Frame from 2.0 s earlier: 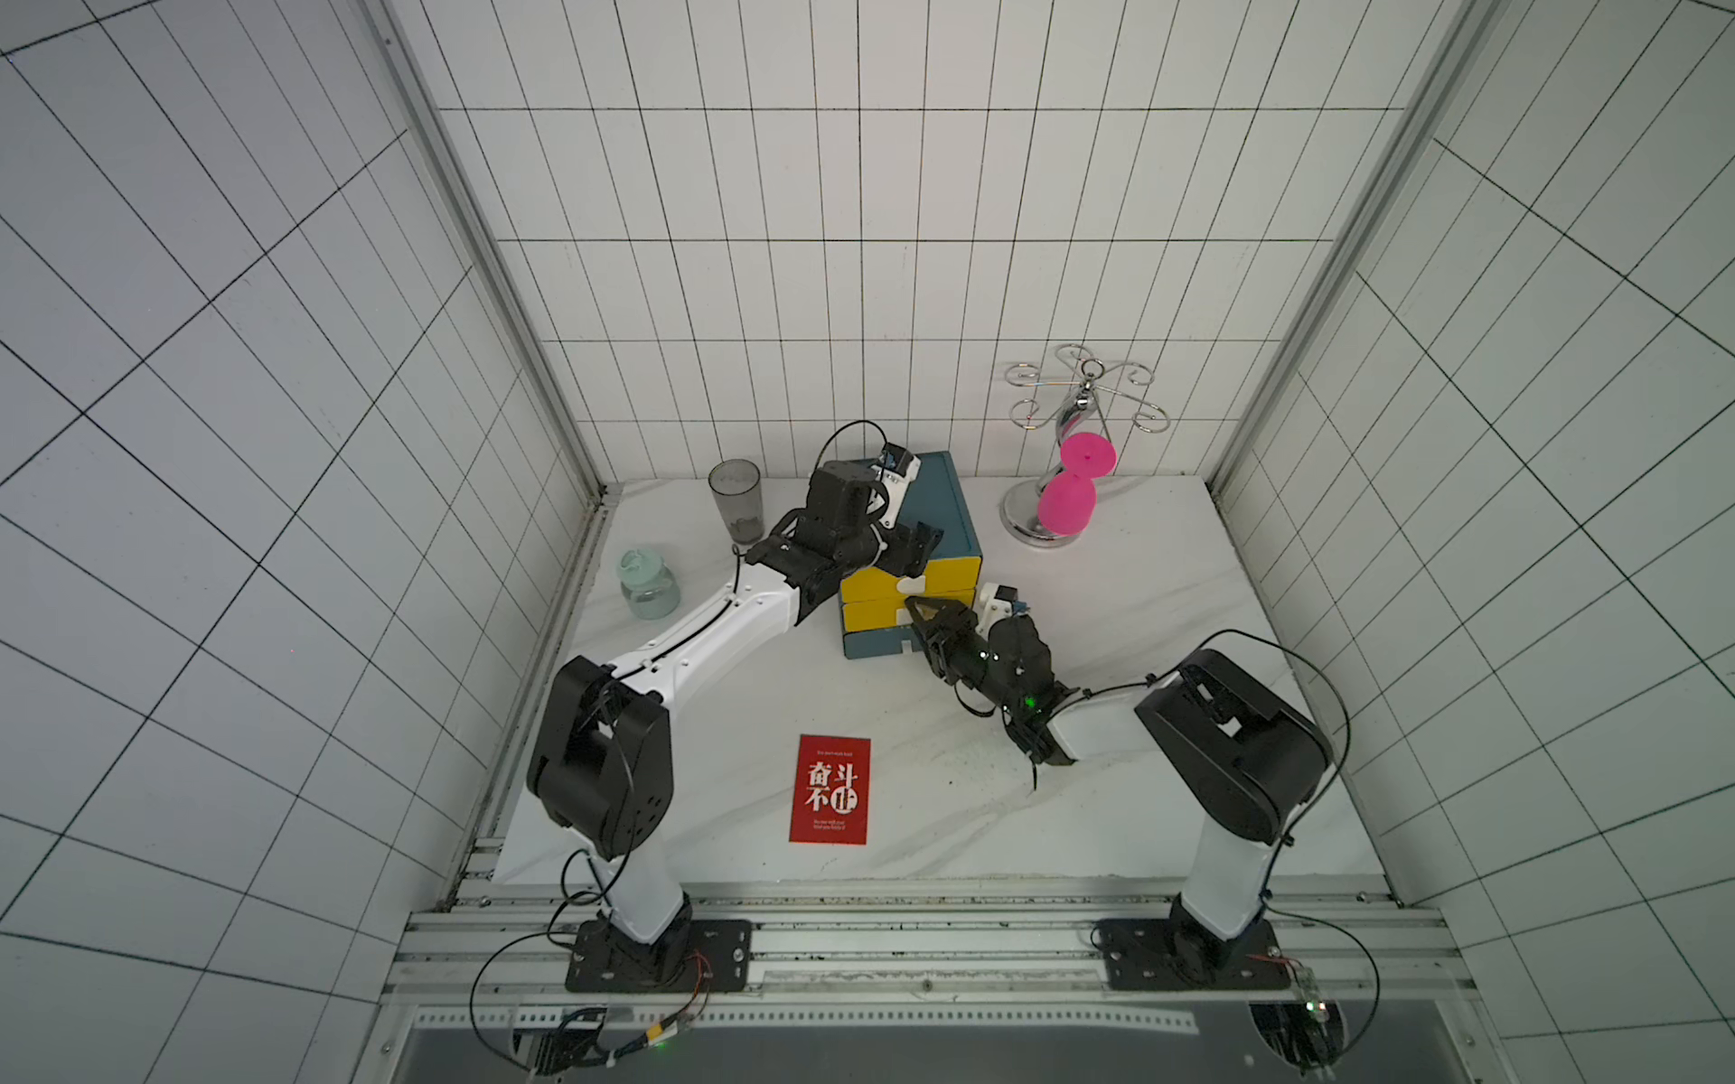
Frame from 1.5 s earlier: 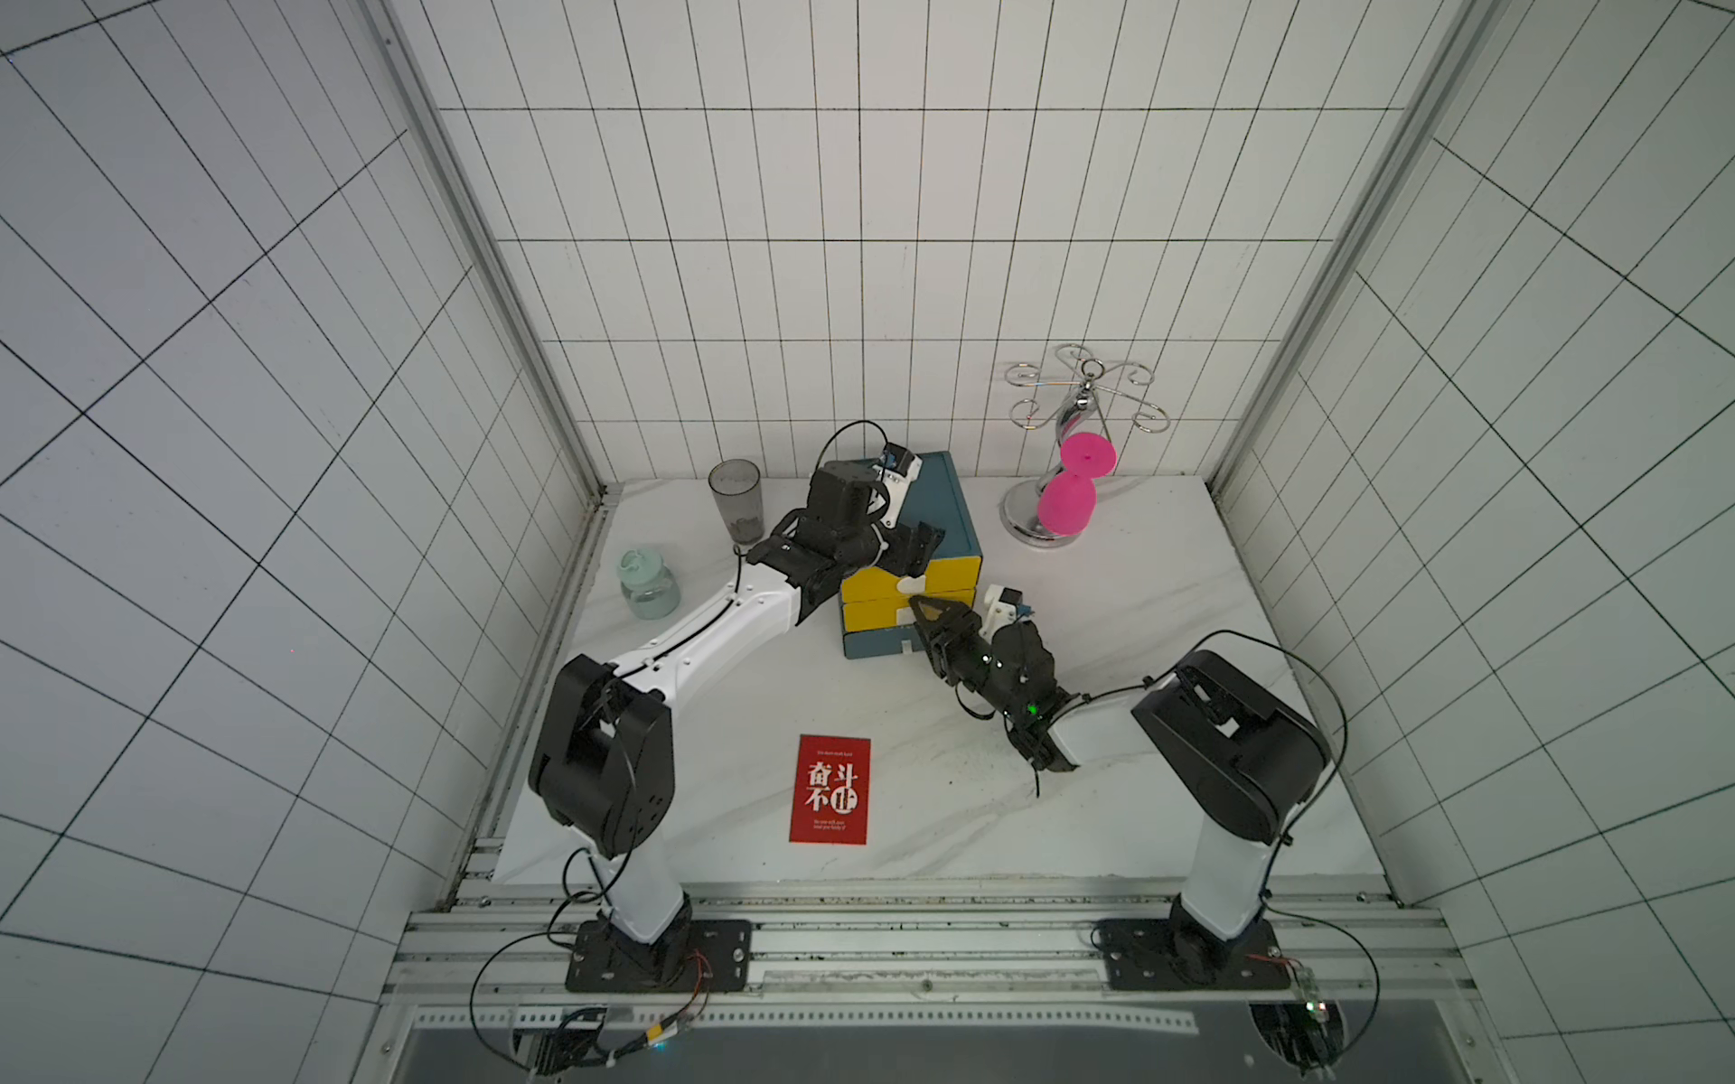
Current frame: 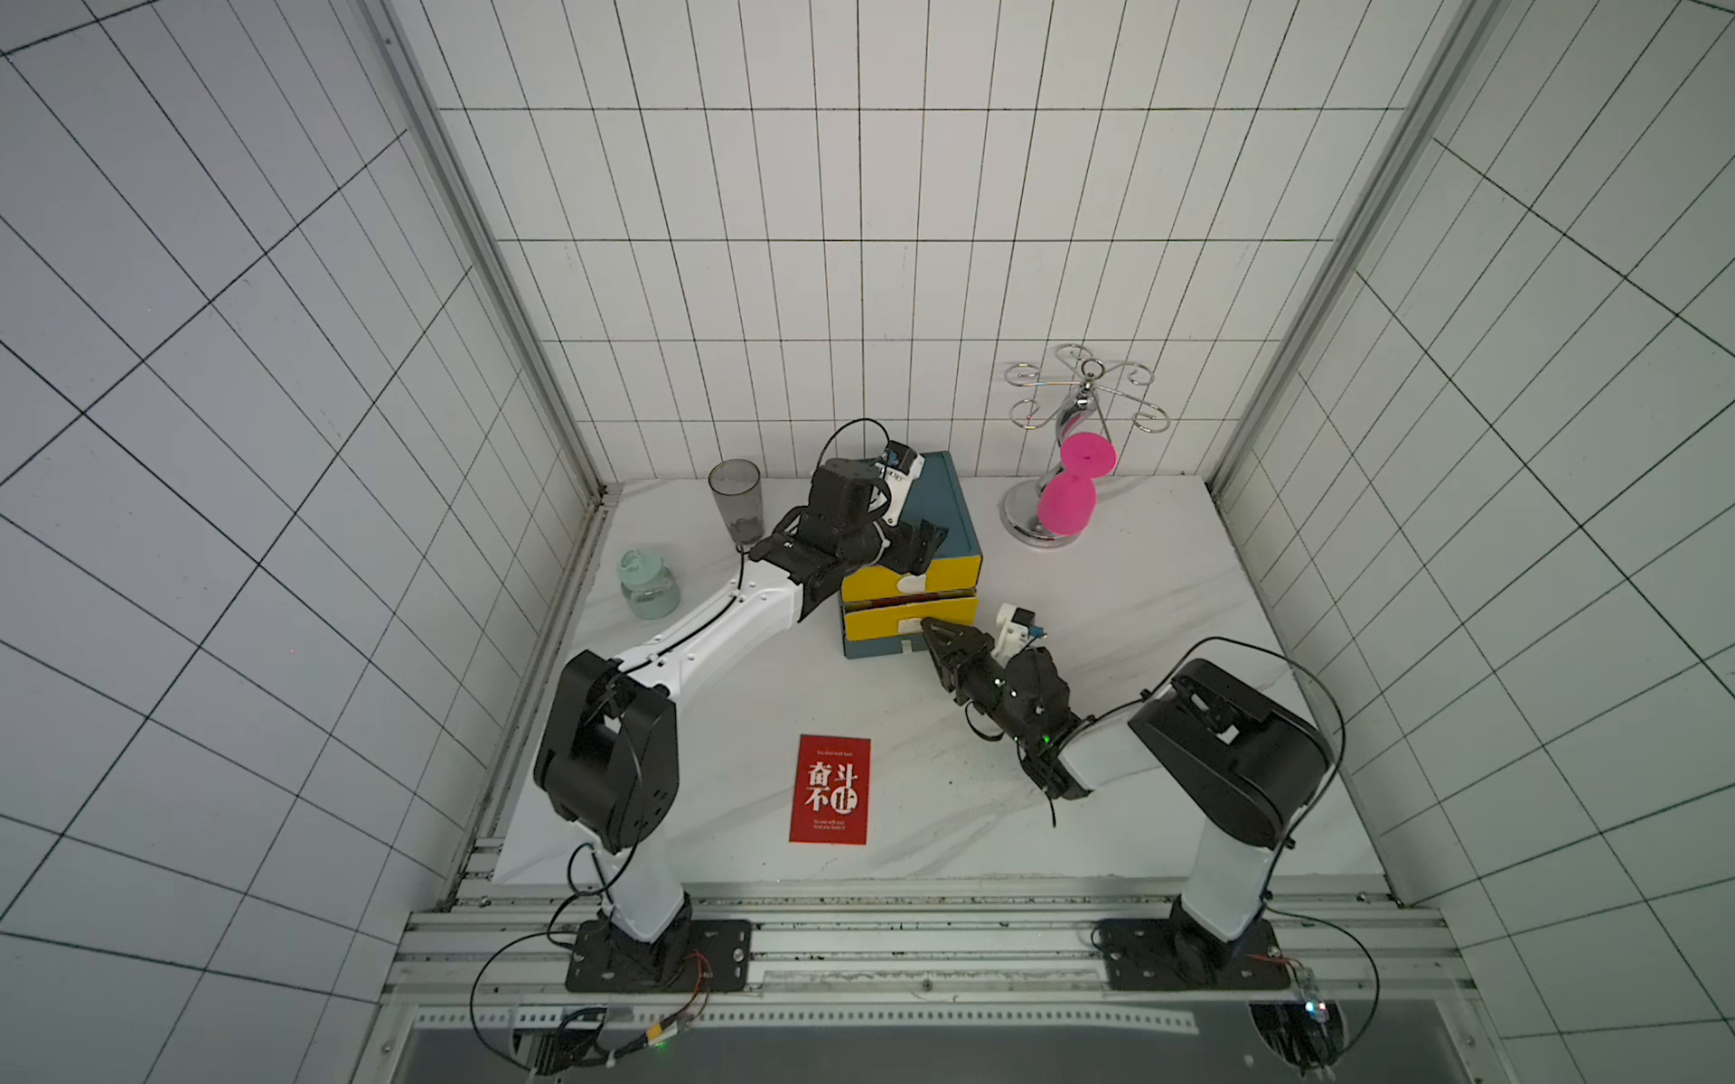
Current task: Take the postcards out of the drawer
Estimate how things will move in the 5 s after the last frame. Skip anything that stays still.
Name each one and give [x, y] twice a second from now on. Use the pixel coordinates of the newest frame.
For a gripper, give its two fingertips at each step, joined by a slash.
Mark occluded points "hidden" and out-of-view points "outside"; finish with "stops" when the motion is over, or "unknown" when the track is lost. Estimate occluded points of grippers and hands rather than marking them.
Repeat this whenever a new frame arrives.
yellow drawer: [908, 588] [908, 588] [908, 588] [908, 588] [908, 588] [908, 588] [908, 591] [909, 598] [915, 620] [917, 637] [920, 646]
red postcard with small white text: hidden hidden hidden hidden hidden hidden hidden [903, 589] [908, 610] [913, 630] [916, 641]
robot's right gripper: [923, 621]/[925, 634] [928, 649]/[930, 661] [933, 667]/[935, 680] [923, 657]/[928, 679] [914, 626]/[917, 648] [912, 613]/[915, 635] [911, 610]/[913, 626] [915, 623]/[916, 636] [924, 660]/[926, 673] [923, 682]/[926, 695] [927, 691]/[929, 704]

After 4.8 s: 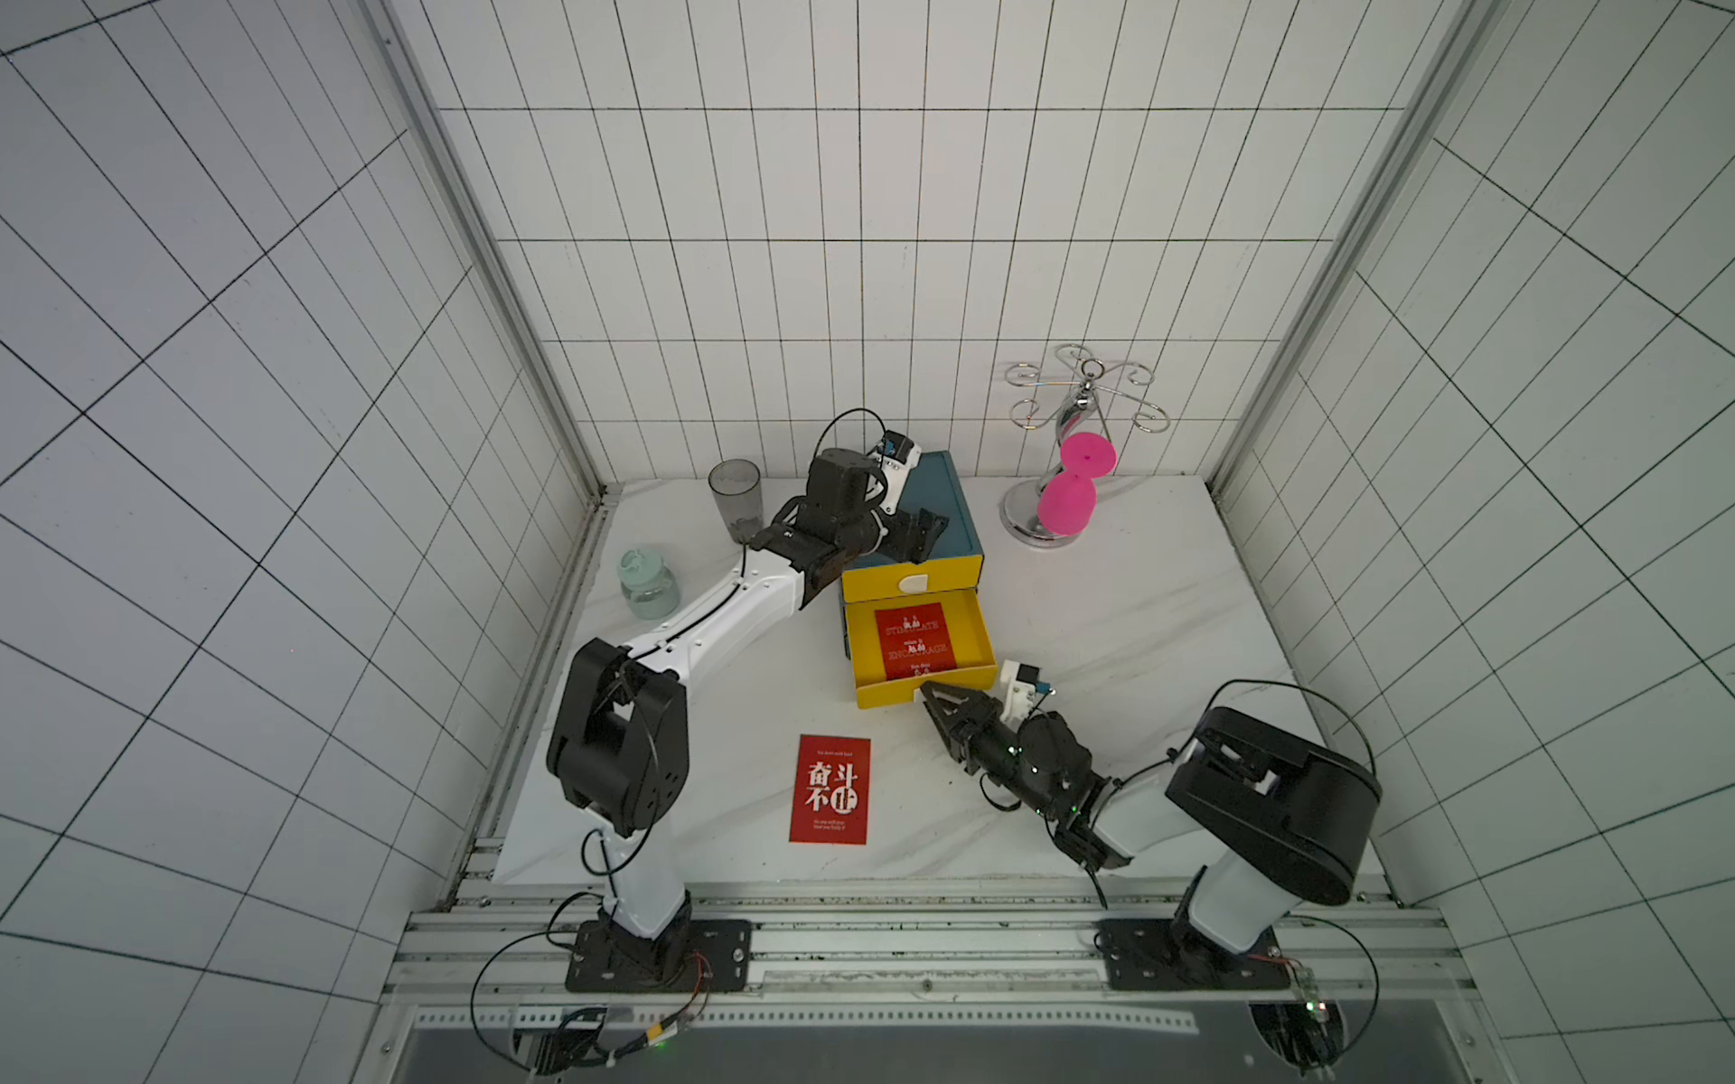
robot's left gripper: [899, 503]/[945, 523] [897, 502]/[944, 521] [894, 506]/[942, 521] [877, 479]/[931, 492] [839, 561]/[893, 564] [824, 605]/[878, 604] [829, 639]/[880, 638] [840, 649]/[884, 648] [851, 655]/[883, 655] stops
robot's right gripper: [924, 688]/[926, 701] [928, 691]/[930, 706] [934, 692]/[939, 714] [975, 699]/[991, 719] [985, 658]/[1015, 669] [970, 641]/[1003, 646] [939, 632]/[975, 634] [925, 636]/[966, 636] stops

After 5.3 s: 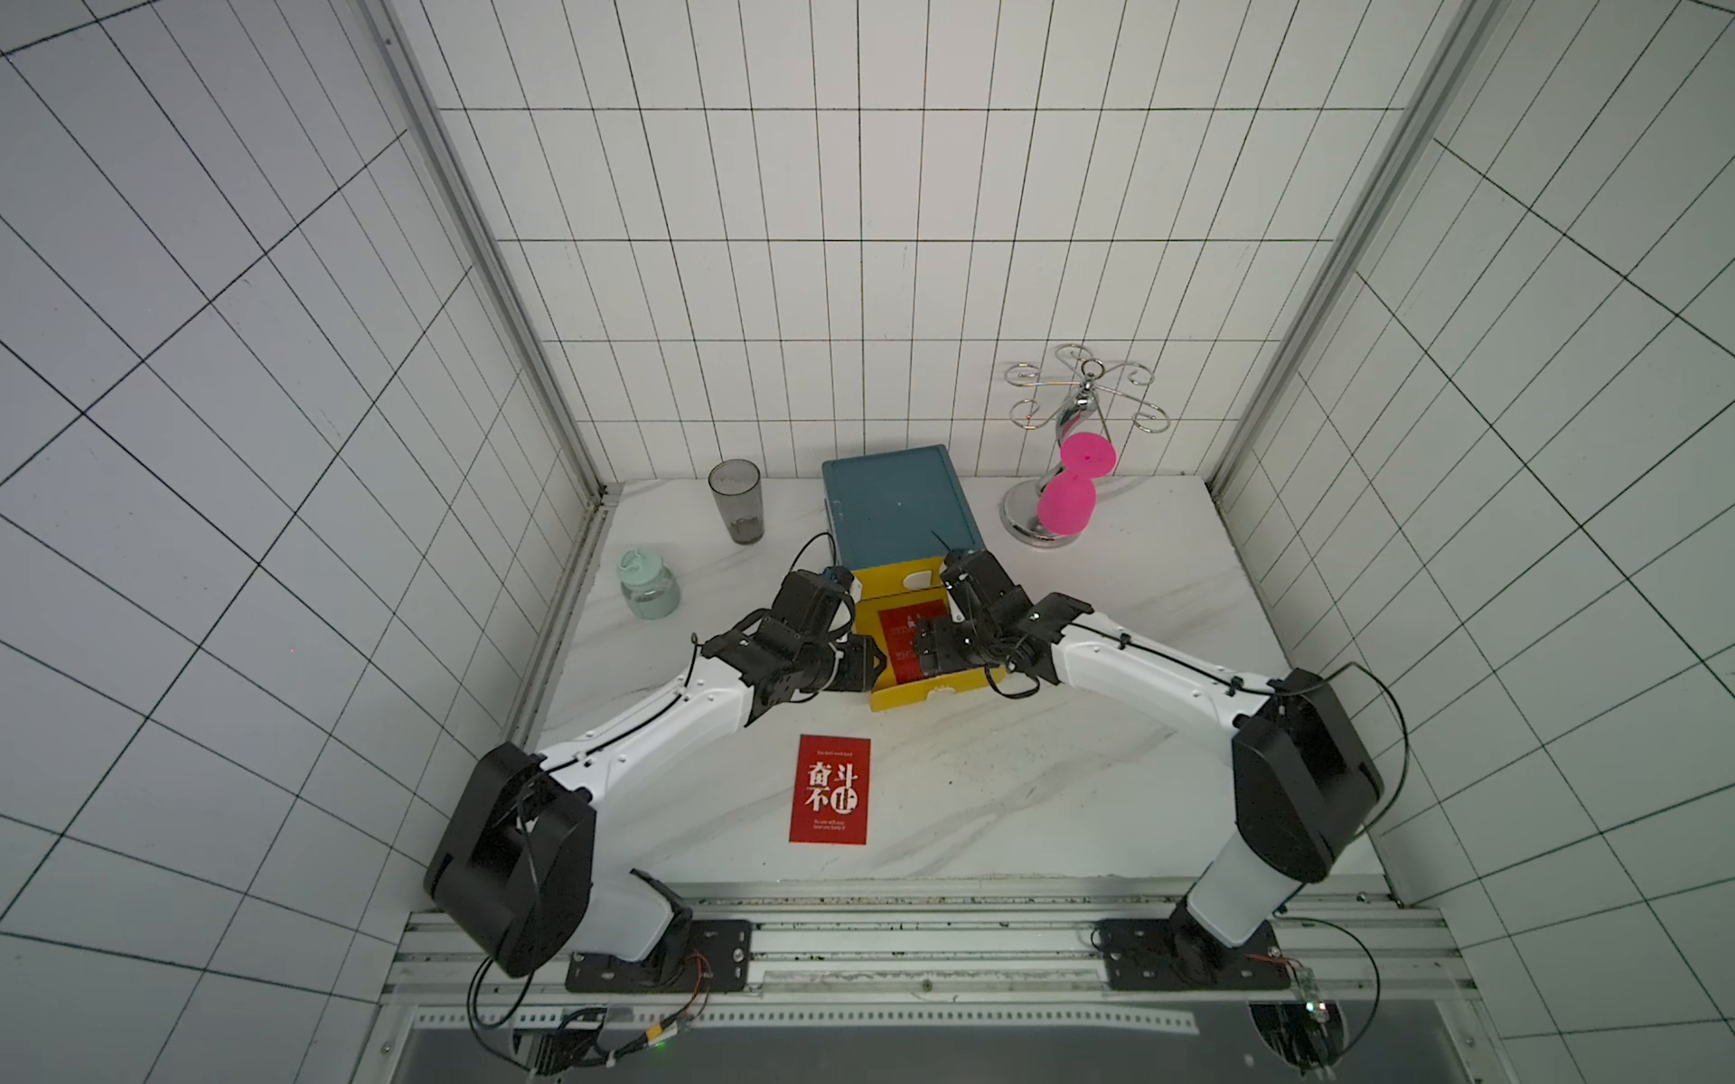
robot's right gripper: [914, 648]/[966, 643] [910, 640]/[962, 635] [910, 641]/[963, 636] [912, 642]/[965, 637] [915, 650]/[969, 644] [913, 655]/[966, 650] [898, 646]/[947, 646] [891, 641]/[933, 645] [896, 636]/[930, 644] [899, 627]/[928, 636] [896, 618]/[919, 627]

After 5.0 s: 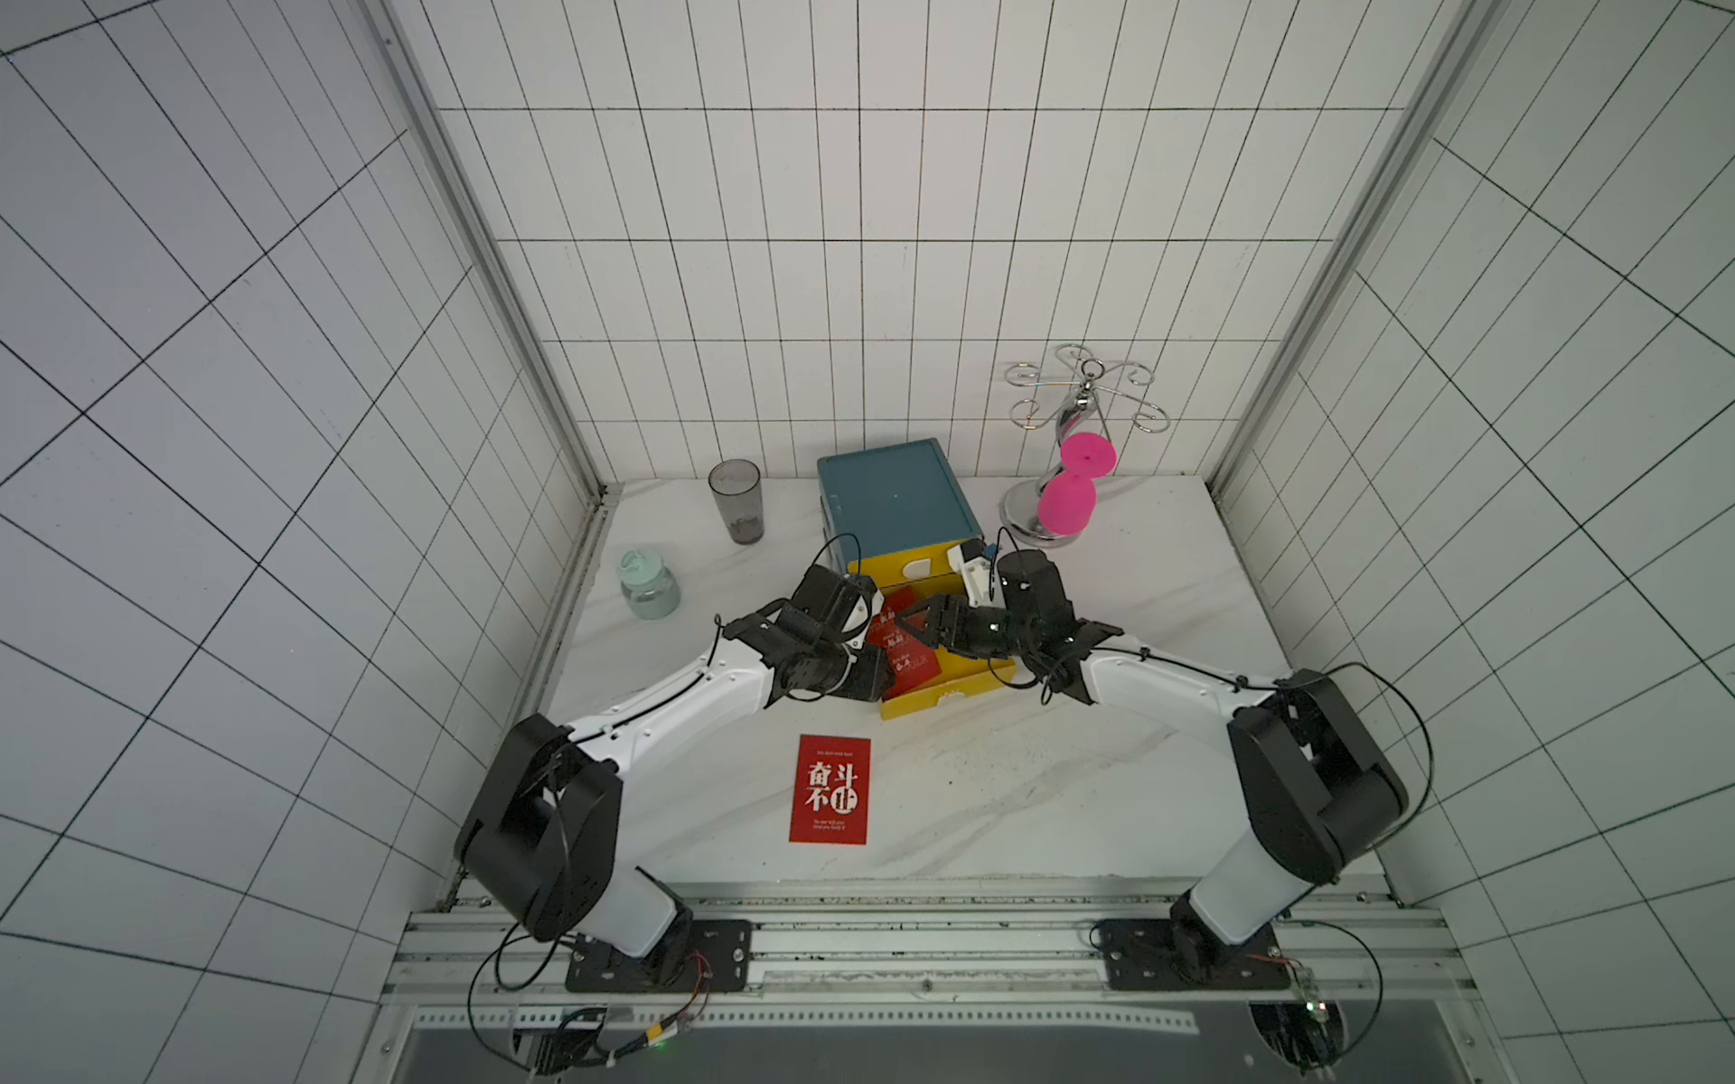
red postcard with small white text: [895, 648] [897, 645] [902, 647] [916, 623] [930, 615] [945, 659] [950, 679] [944, 684] [913, 699] [870, 751] [876, 805]
robot's left gripper: [873, 677]/[894, 680] [872, 675]/[897, 678] [854, 650]/[884, 653] [829, 638]/[863, 639] [827, 638]/[862, 638] [863, 672]/[888, 667] [896, 675]/[911, 668] [906, 662]/[912, 659] [900, 666]/[901, 666] [839, 716]/[840, 716] [855, 782]/[855, 782]
robot's right gripper: [896, 618]/[919, 627] [913, 627]/[923, 631] [926, 633]/[927, 634] [941, 606]/[942, 607] [953, 595]/[954, 596] [976, 647]/[977, 648] [980, 665]/[980, 666] [974, 666]/[974, 667] [964, 674]/[969, 686] [1015, 630]/[1027, 650] [1024, 629]/[1036, 649]

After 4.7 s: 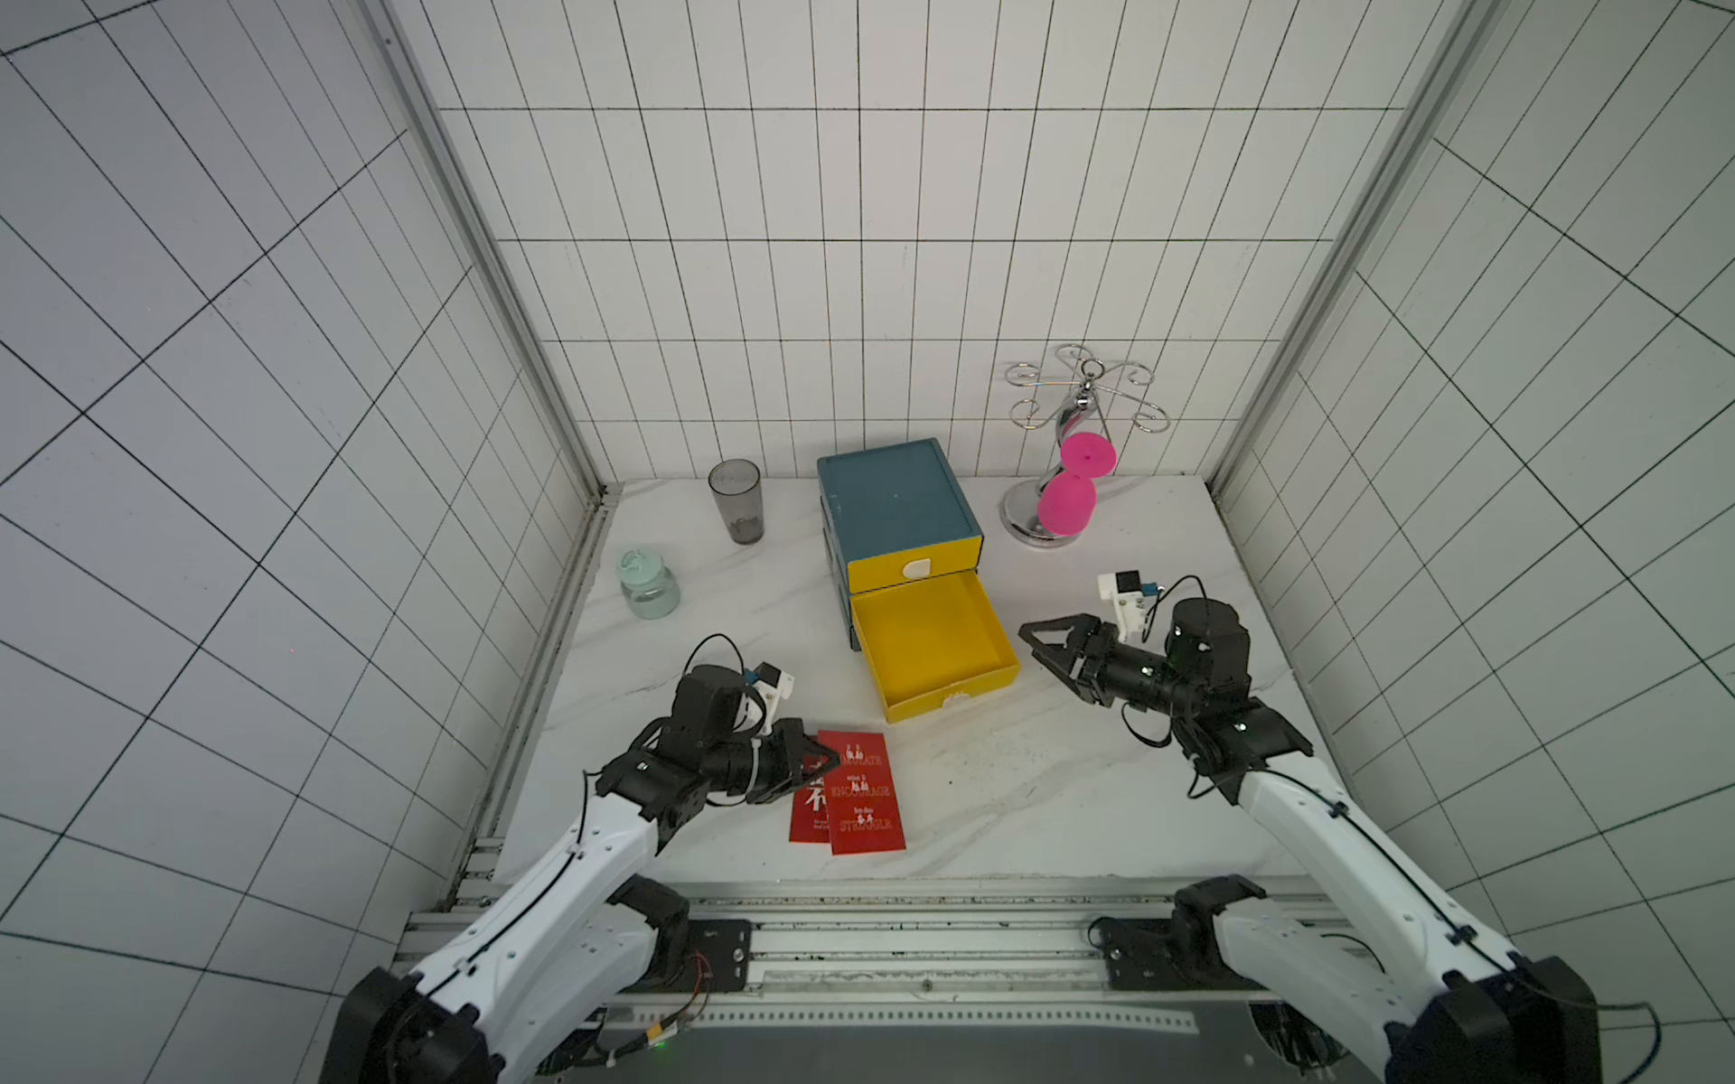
red postcard with small white text: [859, 791] [887, 814] [903, 794] [905, 794] [911, 797] stops
robot's left gripper: [838, 759]/[839, 759] [872, 782]/[873, 781] [881, 765]/[884, 764] [876, 766]/[891, 759] [879, 769]/[897, 761] [878, 769]/[898, 761] [878, 764]/[899, 756] [879, 771]/[902, 762] [875, 765]/[898, 754] [838, 732]/[860, 719] [804, 680]/[831, 665]
robot's right gripper: [1021, 629]/[1033, 650] [1026, 628]/[1038, 648] [1028, 630]/[1040, 650] [1033, 629]/[1044, 649] [1034, 628]/[1046, 649] [1034, 631]/[1046, 652] [1037, 635]/[1048, 656] [1036, 636]/[1048, 658] [1036, 653]/[1051, 674] [1019, 755]/[1044, 769] [991, 759]/[1014, 771]

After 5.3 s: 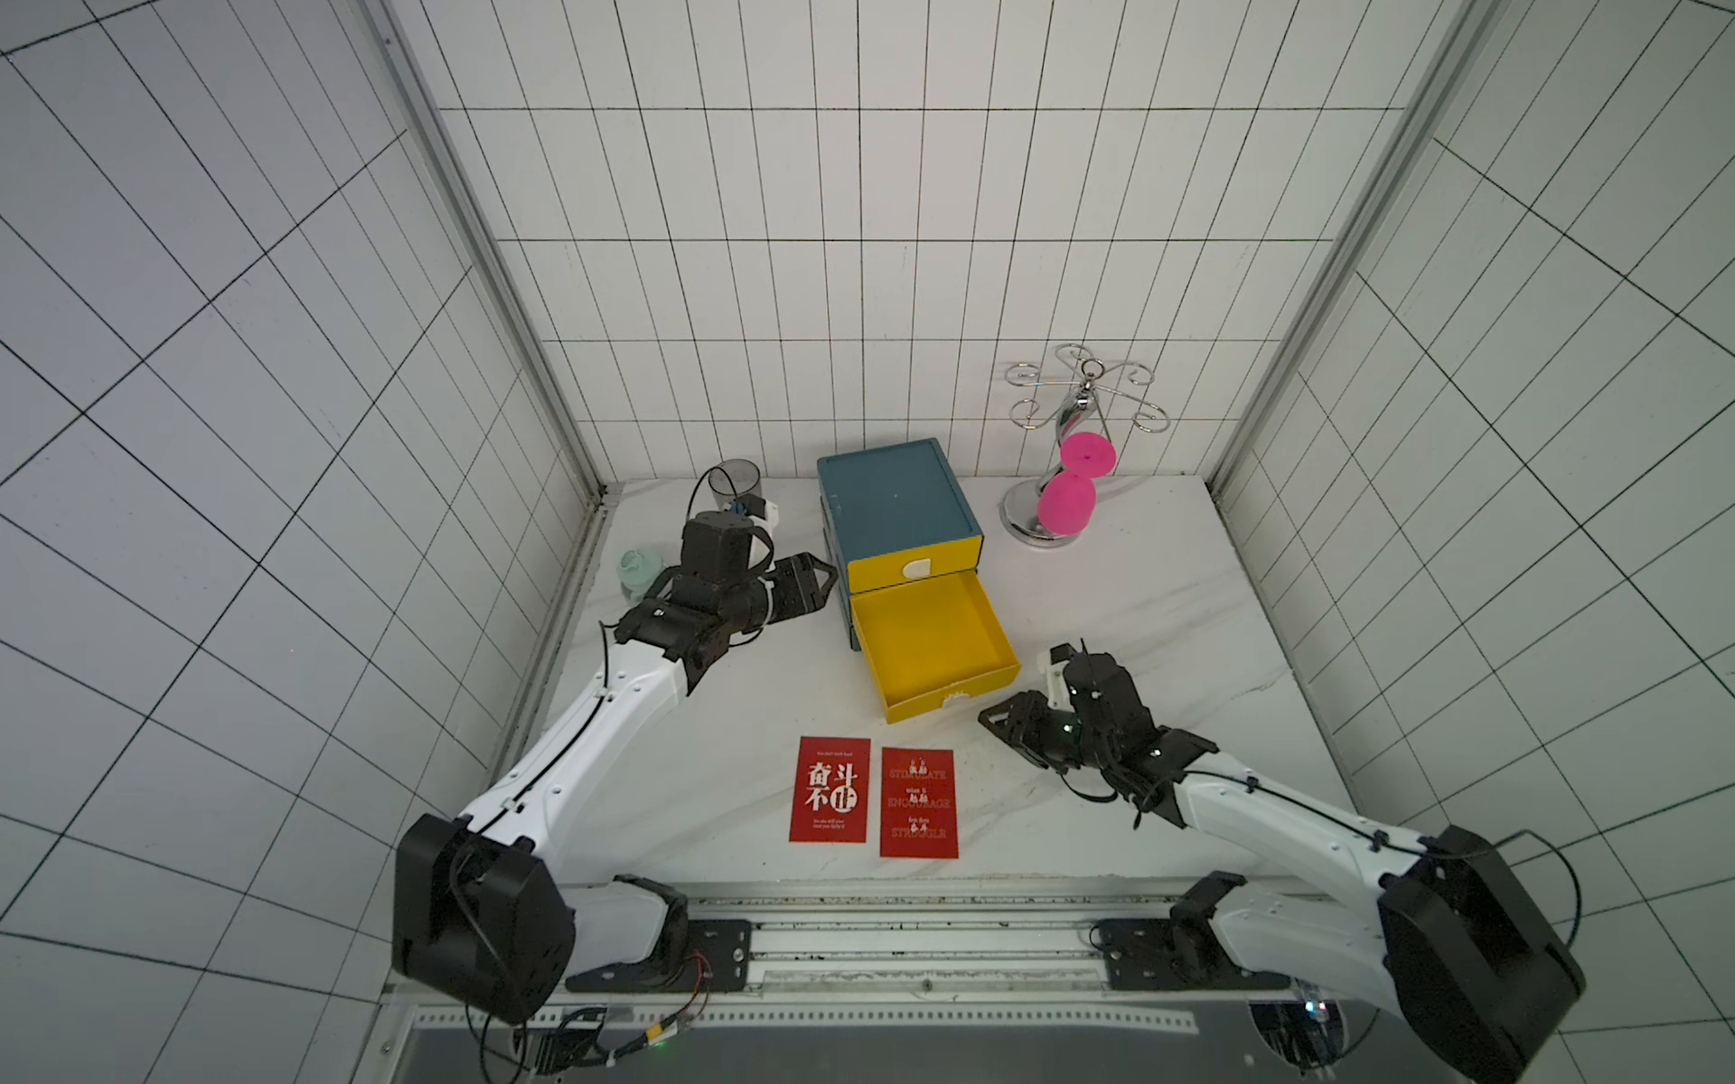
yellow drawer: [935, 645] [935, 645] [931, 643] [928, 635] [921, 617] [913, 598] [905, 578] [903, 565] stops
robot's left gripper: [802, 583]/[834, 573] [849, 492]/[883, 489] [910, 493]/[943, 495] [927, 497]/[958, 501] [931, 497]/[962, 502] [935, 500]/[965, 505] [934, 503]/[964, 510] [932, 504]/[963, 511] [924, 505]/[955, 512] [908, 502]/[940, 508] [894, 499]/[926, 504]
robot's right gripper: [978, 718]/[992, 729] [972, 687]/[983, 698] [964, 686]/[975, 697] [962, 673]/[972, 684] [953, 652]/[962, 663] [949, 623]/[957, 635] [951, 603]/[955, 615] [955, 591]/[957, 604] [956, 593]/[957, 606] [929, 617]/[932, 633] [915, 629]/[919, 645]

